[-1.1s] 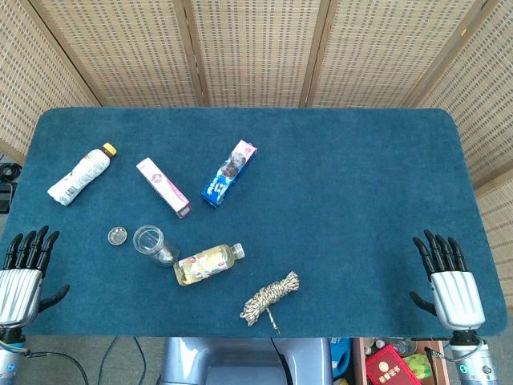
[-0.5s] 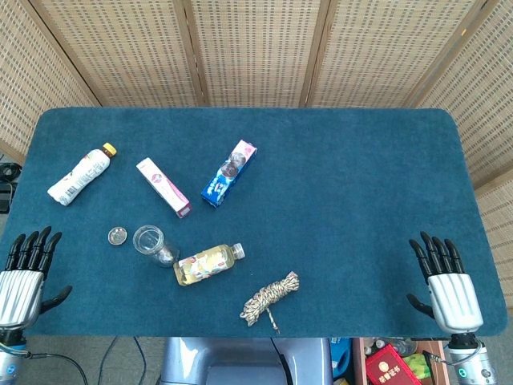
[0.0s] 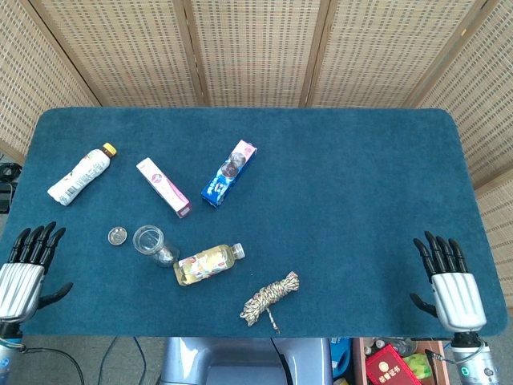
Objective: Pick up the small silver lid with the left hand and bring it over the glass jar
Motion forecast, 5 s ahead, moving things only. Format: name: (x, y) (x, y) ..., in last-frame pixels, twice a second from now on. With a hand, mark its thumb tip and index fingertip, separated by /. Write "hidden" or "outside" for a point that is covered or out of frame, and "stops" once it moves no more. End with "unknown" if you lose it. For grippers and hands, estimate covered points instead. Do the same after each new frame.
small silver lid: (118, 236) (118, 236) (118, 236) (118, 236) (118, 236) (118, 236) (118, 236) (118, 236) (118, 236) (116, 232) (112, 224)
left robot hand: (72, 283)/(65, 229) (70, 265)/(75, 226) (82, 248)/(88, 224) (101, 239)/(105, 224) (111, 239)/(114, 228) (115, 239)/(117, 230) (118, 238)/(120, 231) (118, 238)/(119, 231) (116, 238)/(118, 231) (114, 235)/(116, 227) (109, 226)/(110, 218)

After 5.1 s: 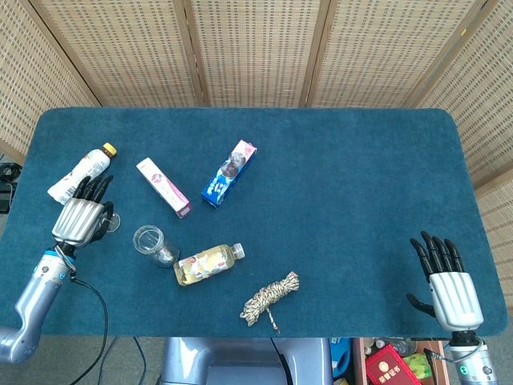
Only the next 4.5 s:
small silver lid: (111, 222) (116, 215) (134, 221) (148, 232) (148, 237) stops
left robot hand: (108, 225)/(109, 217) (113, 216)/(114, 209) (131, 221)/(133, 215) (145, 233)/(148, 226) (145, 237)/(147, 230) (145, 238)/(147, 232) (144, 236)/(152, 221) (136, 235)/(149, 195) (110, 257)/(117, 203) (75, 294)/(73, 237)
right robot hand: (407, 295)/(411, 239) (407, 295)/(412, 239) (409, 295)/(414, 239) (411, 294)/(417, 238) (411, 294)/(417, 238) (412, 294)/(419, 237) (412, 294)/(420, 237) (413, 294)/(421, 237) (408, 296)/(413, 240) (401, 299)/(399, 245)

